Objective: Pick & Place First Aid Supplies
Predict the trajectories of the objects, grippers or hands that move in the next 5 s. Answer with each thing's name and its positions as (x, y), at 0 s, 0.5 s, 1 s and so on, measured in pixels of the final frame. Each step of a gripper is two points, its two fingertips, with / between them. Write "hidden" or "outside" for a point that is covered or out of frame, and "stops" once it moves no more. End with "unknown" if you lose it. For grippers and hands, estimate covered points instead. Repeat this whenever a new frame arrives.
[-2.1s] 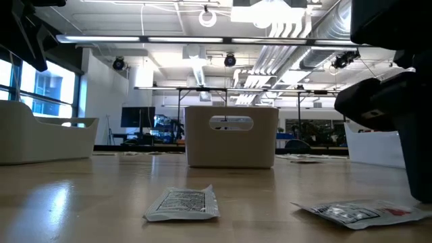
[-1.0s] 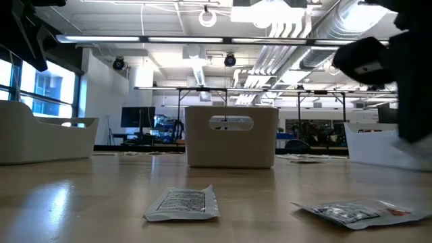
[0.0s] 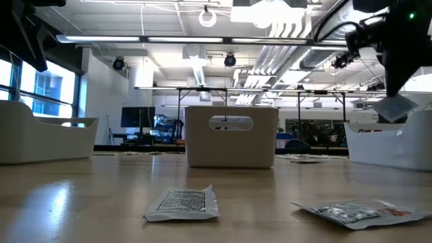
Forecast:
white square wipe packet: (311, 157) (311, 157) (311, 157) (311, 157) (311, 157) (311, 157) (311, 157) (311, 157) (311, 157) (310, 156) (312, 124)
robot's right gripper: (392, 94)/(392, 94) (417, 121)/(417, 121) (410, 113)/(406, 110) (338, 85)/(338, 84) (307, 110)/(311, 110) (301, 141)/(306, 140) (303, 148)/(309, 147) (303, 149)/(308, 148) (305, 155)/(310, 154) (307, 154)/(307, 154) (306, 120)/(306, 120)

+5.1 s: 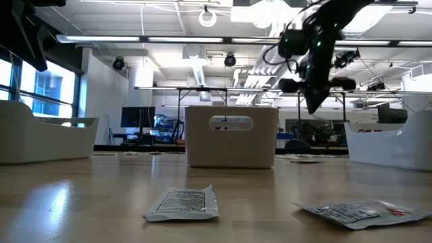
white square wipe packet: (313, 117) (339, 95) (393, 86) hidden hidden hidden hidden hidden hidden hidden hidden
robot's right gripper: (310, 112)/(310, 112) (328, 88)/(328, 88) (377, 81)/(377, 81) (403, 129)/(403, 129) (387, 116)/(390, 116) (321, 78)/(323, 79) (298, 103)/(300, 103) (299, 139)/(306, 139) (292, 150)/(301, 151) (297, 153)/(301, 153) (294, 152)/(294, 152)

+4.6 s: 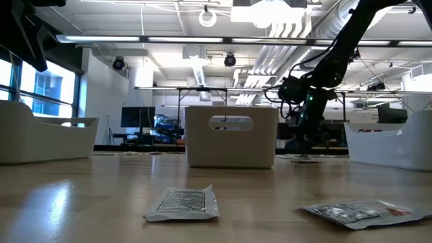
white square wipe packet: (298, 156) (298, 156) (298, 156) (298, 156) (298, 156) (299, 156) (315, 135) (341, 102) hidden hidden hidden
robot's right gripper: (297, 153)/(300, 153) (292, 149)/(292, 149) (291, 120)/(291, 120) (292, 146)/(296, 146) (291, 153)/(294, 153) (295, 154)/(295, 154) (292, 135)/(292, 135) (324, 98)/(324, 98) (400, 124)/(400, 124) (411, 127)/(415, 126) (333, 79)/(337, 83)

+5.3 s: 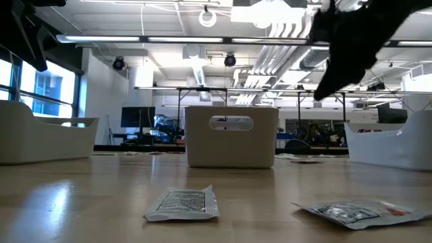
tan ointment sachet: (306, 161) (306, 161) (306, 161) (302, 161) (299, 158) (301, 144) (303, 129) (304, 121) hidden hidden hidden
robot's right gripper: (314, 98)/(314, 100) (305, 143)/(305, 142) (302, 163)/(301, 162) (297, 159)/(296, 157) (297, 170)/(297, 168) (297, 166)/(297, 166) (293, 127)/(293, 127) (293, 113)/(293, 113) (279, 93)/(279, 93) (223, 65)/(223, 65) (221, 131)/(221, 131)

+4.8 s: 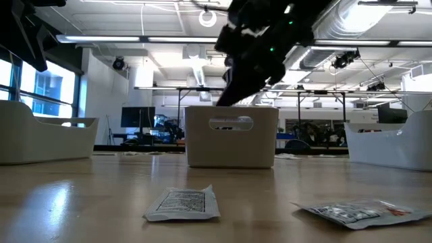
white sachet with black print: (184, 203) (184, 203) (184, 203) (184, 203) (179, 203) (175, 203) (182, 200) (216, 202) (231, 202) (230, 202) (228, 206)
robot's right gripper: (215, 110)/(215, 110) (217, 125)/(216, 125) (191, 84)/(190, 85) (173, 31)/(170, 46) (185, 153)/(175, 150) (168, 203)/(163, 193) (190, 217)/(188, 214) (199, 174)/(195, 172) (225, 180)/(222, 175) (232, 176)/(232, 173) (249, 182)/(250, 180)

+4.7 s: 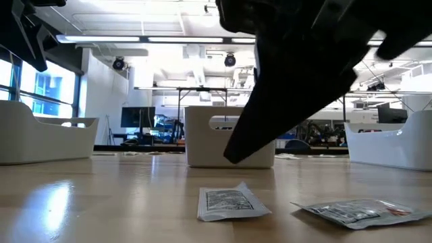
white sachet with black print: (230, 202) (226, 208) (222, 213) (217, 215) (219, 218) (211, 212) (198, 208) (195, 205) (194, 202) (195, 169) (198, 116)
robot's right gripper: (232, 159)/(234, 158) (242, 183)/(244, 181) (210, 179)/(213, 180) (212, 172)/(215, 171) (211, 203)/(213, 199) (194, 199)/(196, 194) (164, 166)/(168, 164) (158, 200)/(161, 194) (172, 210)/(173, 208) (174, 170)/(175, 170) (168, 67)/(168, 67)

